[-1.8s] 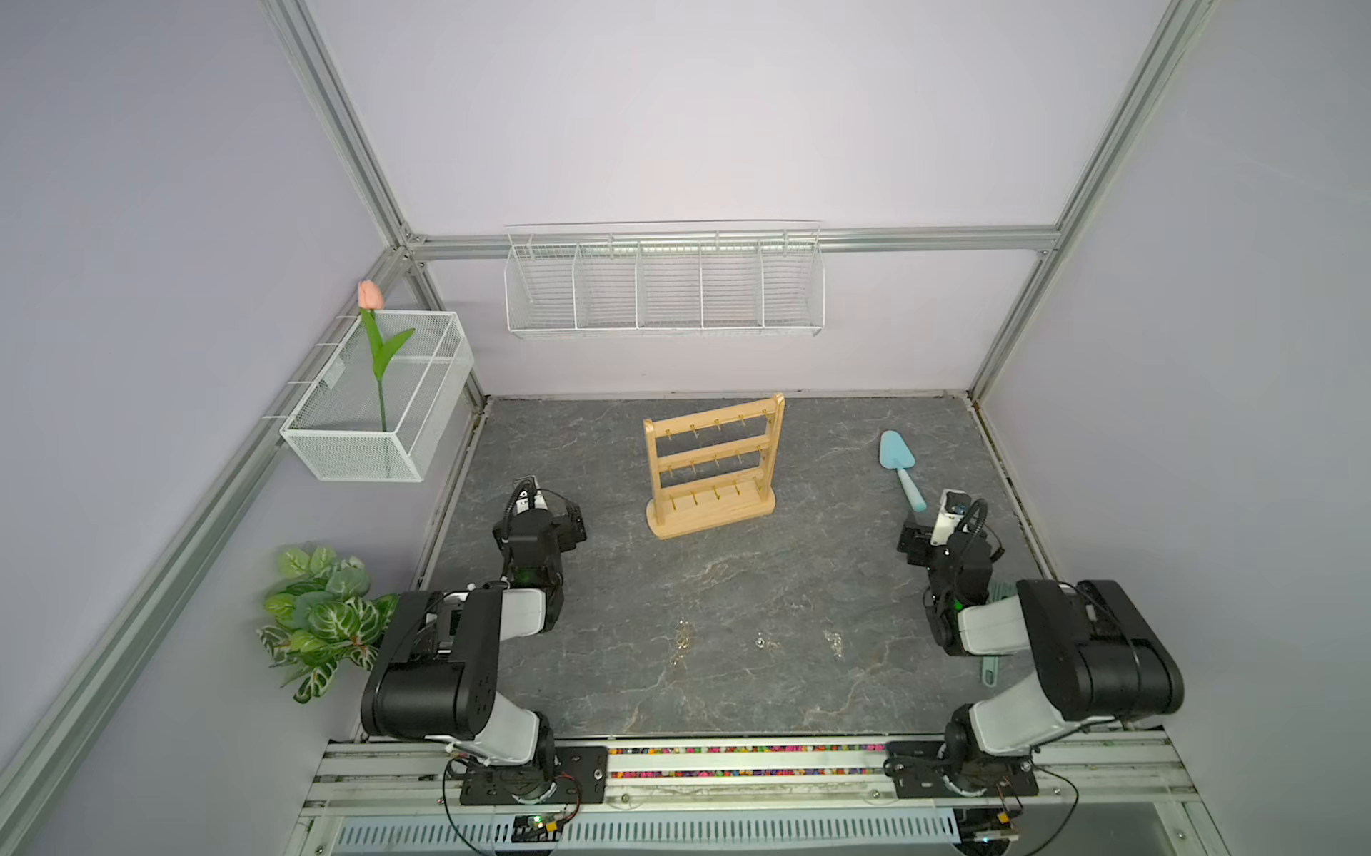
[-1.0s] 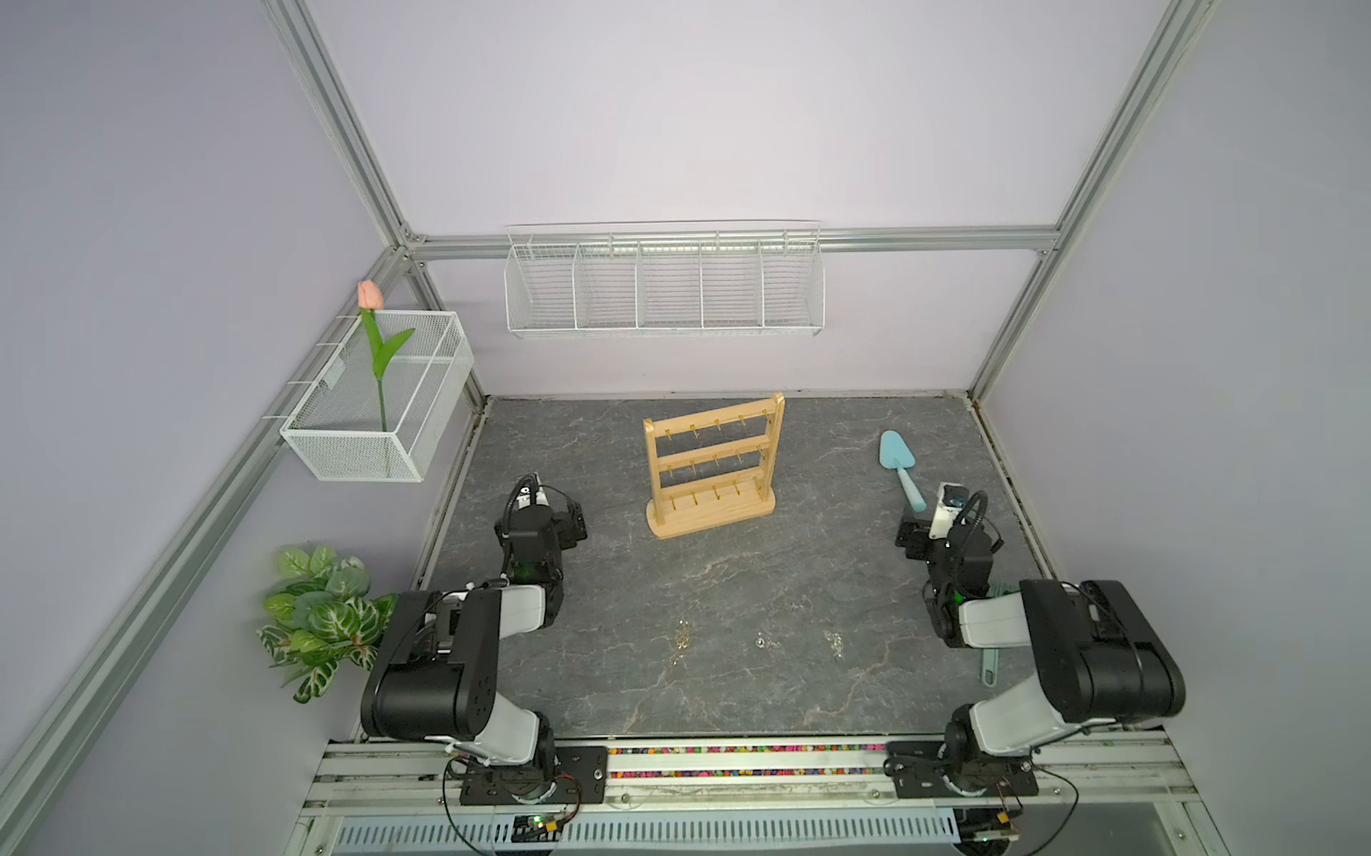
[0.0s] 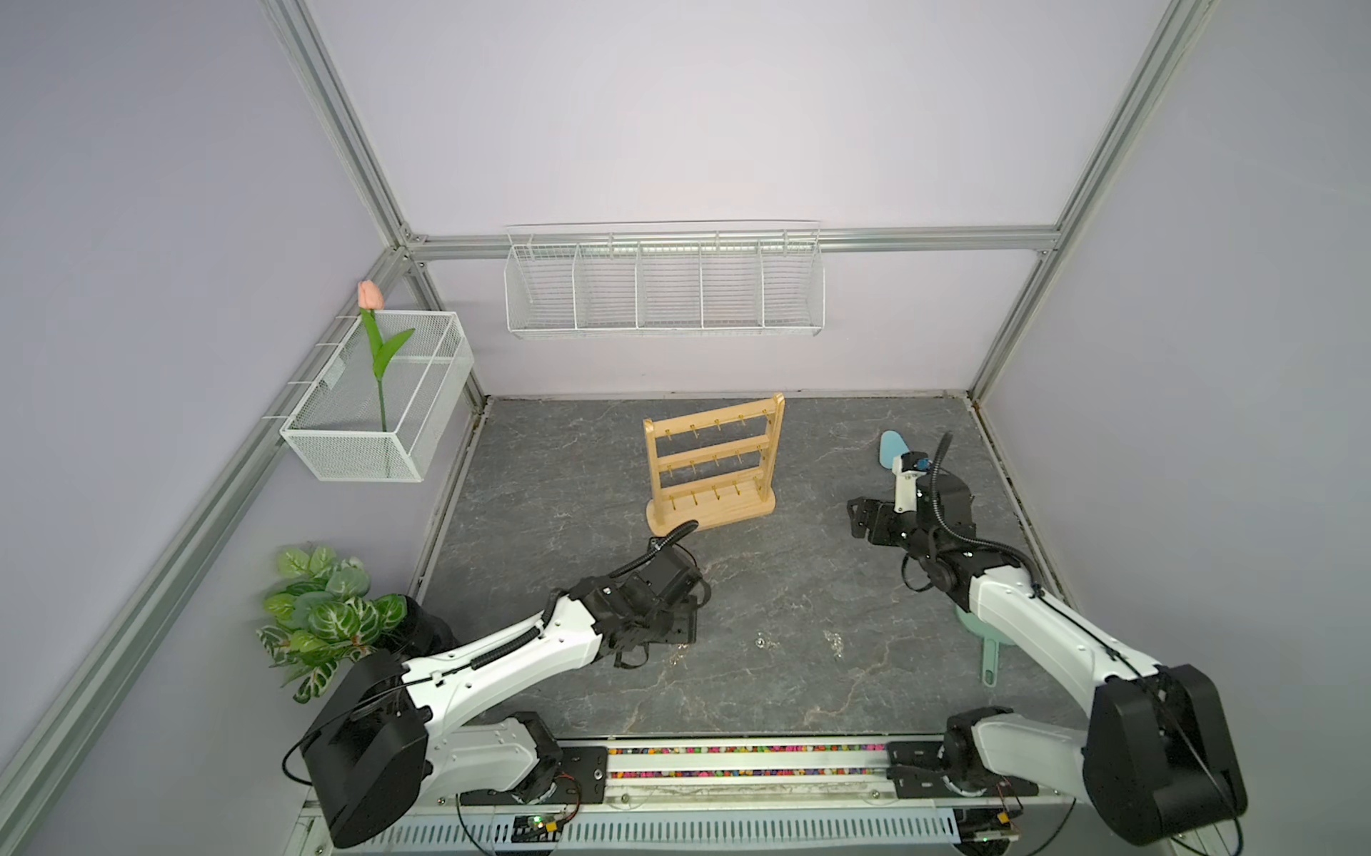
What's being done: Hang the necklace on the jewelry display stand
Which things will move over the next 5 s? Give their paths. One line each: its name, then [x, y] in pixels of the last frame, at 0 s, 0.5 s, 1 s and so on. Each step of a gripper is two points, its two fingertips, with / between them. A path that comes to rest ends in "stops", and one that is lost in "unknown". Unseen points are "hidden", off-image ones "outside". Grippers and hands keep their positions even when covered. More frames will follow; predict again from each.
thin gold necklace: [681, 638] hidden hidden hidden hidden hidden [681, 633] [691, 603] hidden hidden hidden
robot's left gripper: [654, 617]/[691, 618] [668, 648]/[686, 650] [672, 652]/[681, 654] [675, 654]/[678, 655] [678, 650]/[679, 650] [678, 636]/[678, 636] [690, 597]/[691, 597] [694, 558]/[694, 559] [696, 531]/[697, 531] stops
robot's right gripper: [850, 504]/[892, 508] [842, 508]/[885, 514] [841, 510]/[885, 516] [842, 511]/[885, 516] [839, 512]/[883, 517] [827, 516]/[870, 519] [786, 527]/[824, 520] [751, 545]/[768, 534] [718, 556]/[728, 543] [704, 565]/[714, 536] [694, 562]/[698, 541]

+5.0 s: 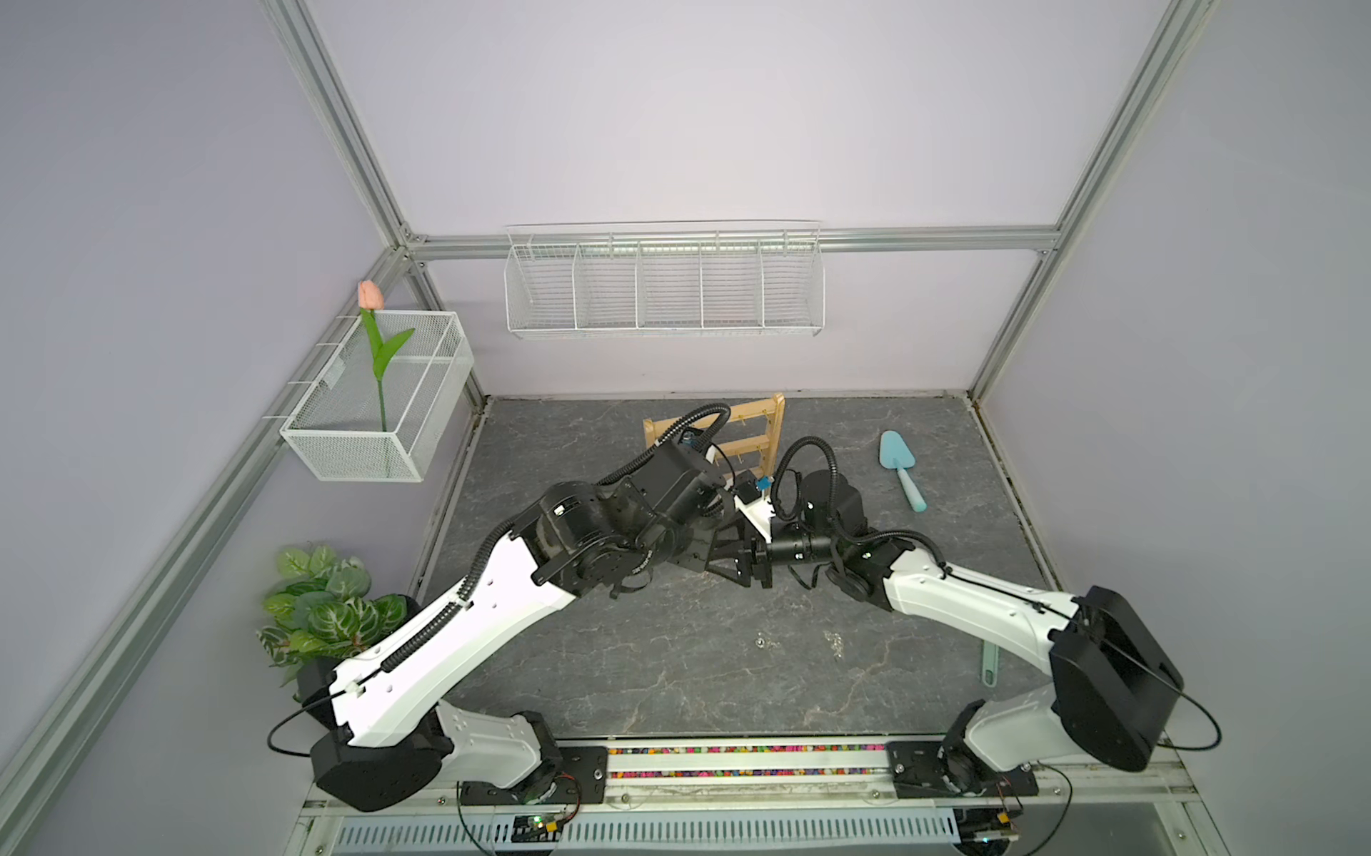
robot's left gripper: [698, 523]/[699, 523] [699, 517]/[699, 517] [698, 517]/[699, 517] [697, 517]/[698, 517] [698, 515]/[699, 515] [697, 514]/[697, 514] [689, 518]/[690, 518] [664, 534]/[687, 539] [662, 555]/[684, 561] [688, 551]/[708, 559] [675, 548]/[695, 557]

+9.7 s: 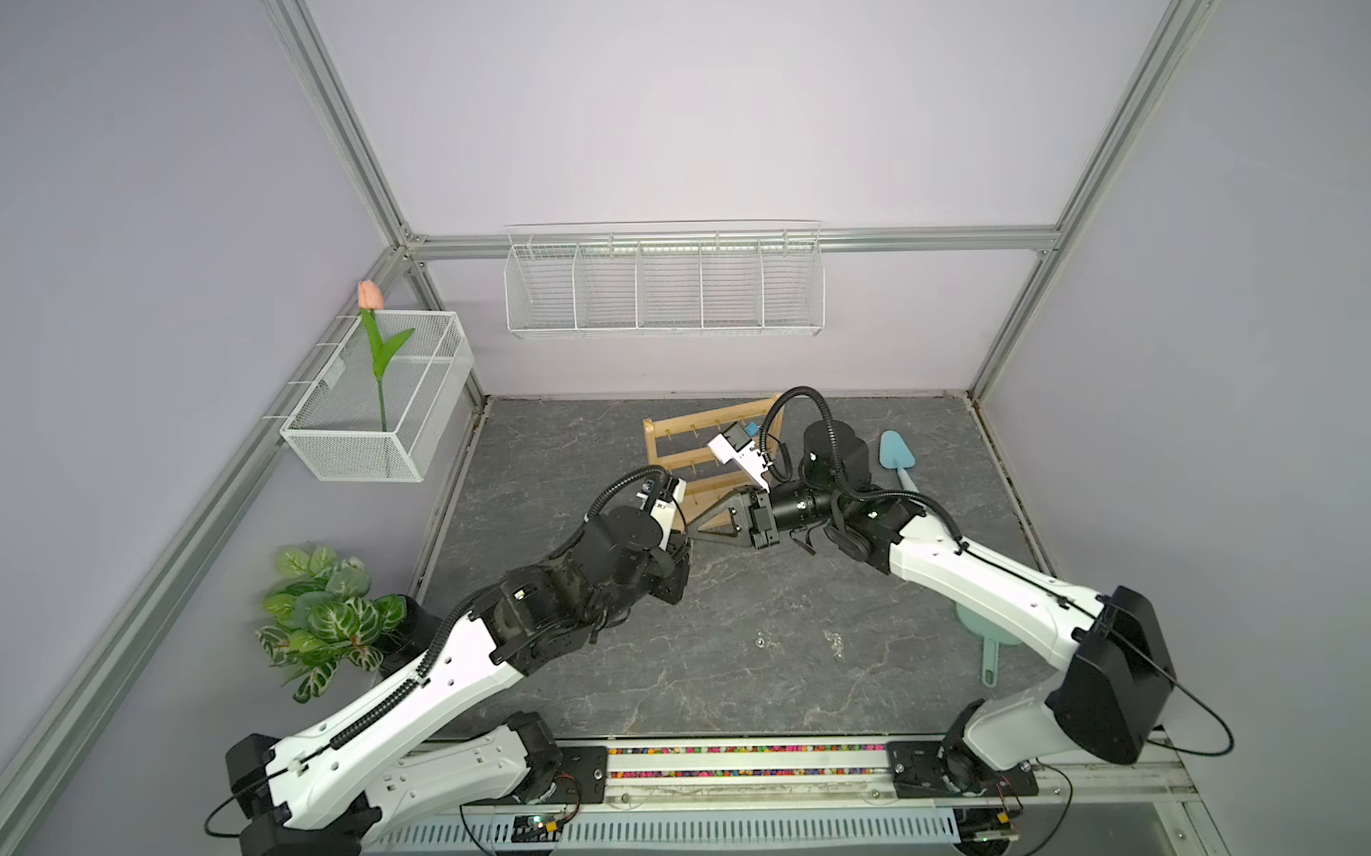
robot's left gripper: [680, 535]/[690, 539] [674, 532]/[679, 533] [677, 523]/[678, 523] [668, 508]/[668, 509] [661, 503]/[662, 503] [665, 507]/[666, 507] [663, 511]/[663, 511] [666, 513]/[667, 513] [681, 522]/[681, 522] stops

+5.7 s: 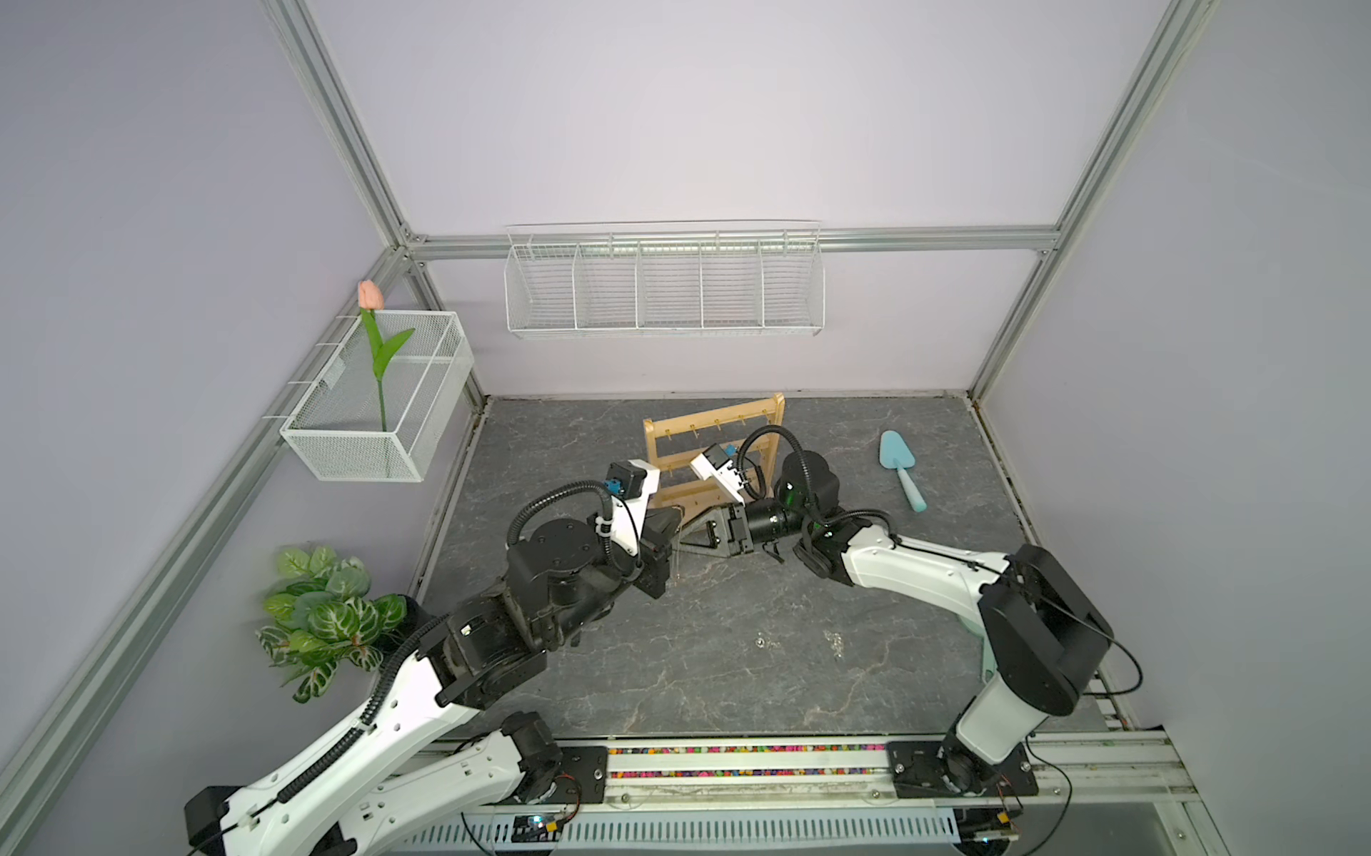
thin gold necklace: [677, 554] [675, 554] [681, 546] [683, 513] [681, 475] [665, 461] [659, 450] stops
robot's left gripper: [681, 509]/[681, 509] [680, 504]/[681, 505] [678, 504]/[679, 504] [674, 501]/[675, 501] [657, 477]/[657, 477] [649, 462]/[650, 463] [642, 445]/[643, 445] stops
robot's right gripper: [668, 544]/[667, 543] [667, 543]/[666, 542] [672, 534]/[672, 534] [703, 498]/[703, 498] [701, 459]/[702, 459] [680, 448]/[680, 448] [674, 430]/[675, 429] stops

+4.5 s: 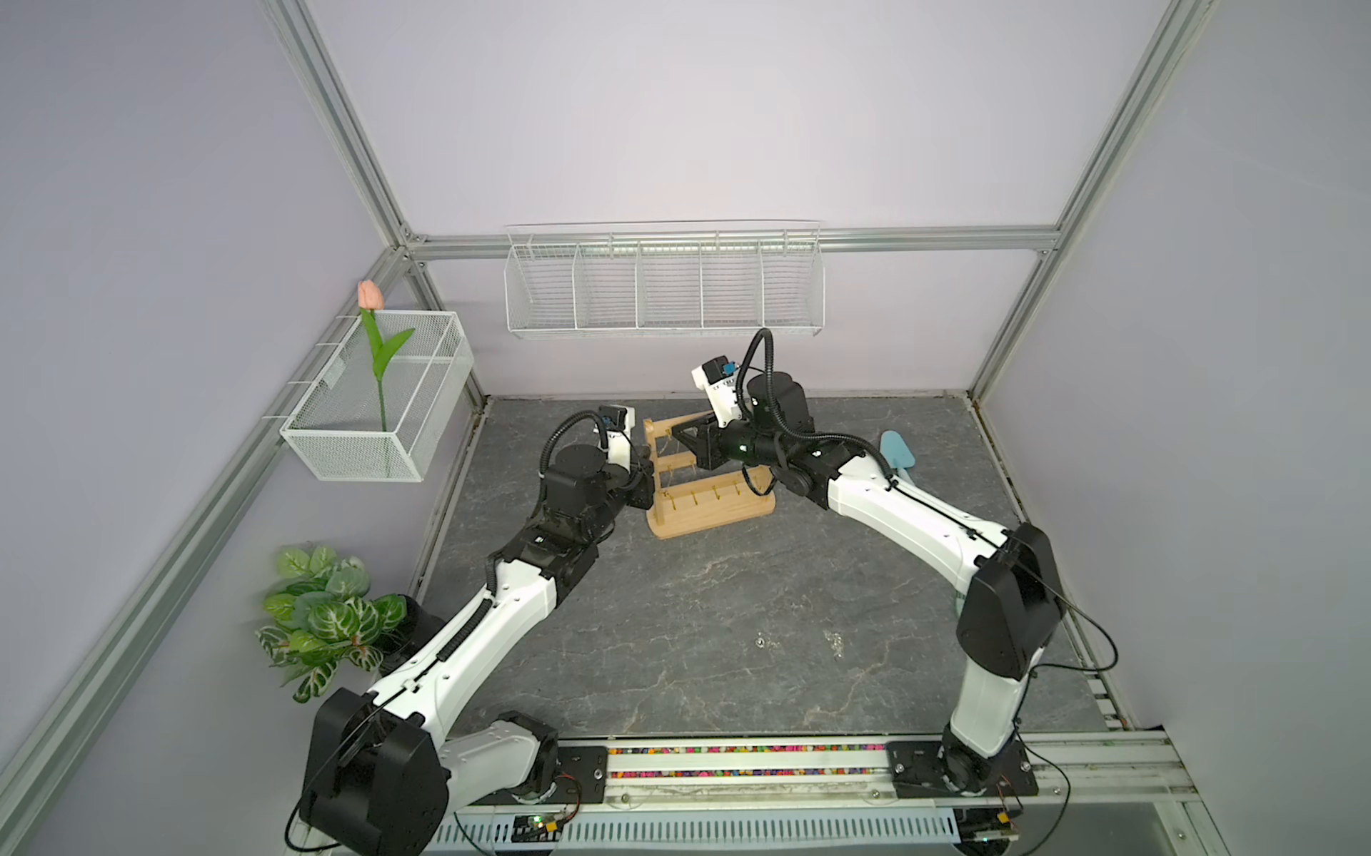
robot's right gripper: [673, 430]/[674, 430] [671, 434]/[671, 434] [668, 431]/[669, 431] [671, 431]/[672, 431] [674, 437]/[676, 436] [673, 442]/[681, 438] [680, 445]/[696, 437] [676, 441]/[687, 435] [675, 446]/[689, 439] [710, 462]/[723, 453] [712, 519]/[723, 514]

